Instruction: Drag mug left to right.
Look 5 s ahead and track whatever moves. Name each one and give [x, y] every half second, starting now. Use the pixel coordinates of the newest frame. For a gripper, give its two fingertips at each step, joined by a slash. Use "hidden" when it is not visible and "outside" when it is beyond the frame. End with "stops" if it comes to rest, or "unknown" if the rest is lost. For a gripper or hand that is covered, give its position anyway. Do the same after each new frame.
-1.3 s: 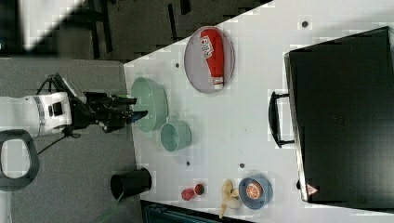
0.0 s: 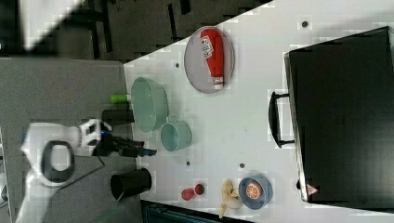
green mug: [176, 135] [176, 135] [176, 135] [177, 135] [177, 136] [183, 136] [192, 136] [200, 134] [208, 132] [222, 130] [236, 128]
black robot gripper: [144, 144]/[156, 152] [162, 144]/[173, 150] [181, 145]/[190, 148] [189, 144]/[197, 145] [186, 142]/[193, 142] [189, 139]/[197, 139] [199, 136]/[206, 135] [207, 134]/[215, 133] [216, 132]/[224, 131] [231, 130]/[240, 129] [246, 127]/[255, 127]

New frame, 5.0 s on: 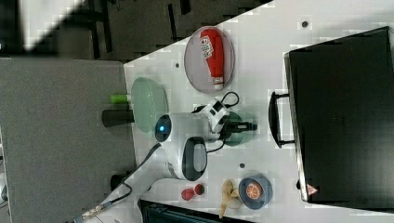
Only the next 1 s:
green mug: [237, 128] [241, 128] [245, 128]
black robot gripper: [247, 127]/[257, 127] [239, 128]/[248, 128] [231, 128]/[241, 129]

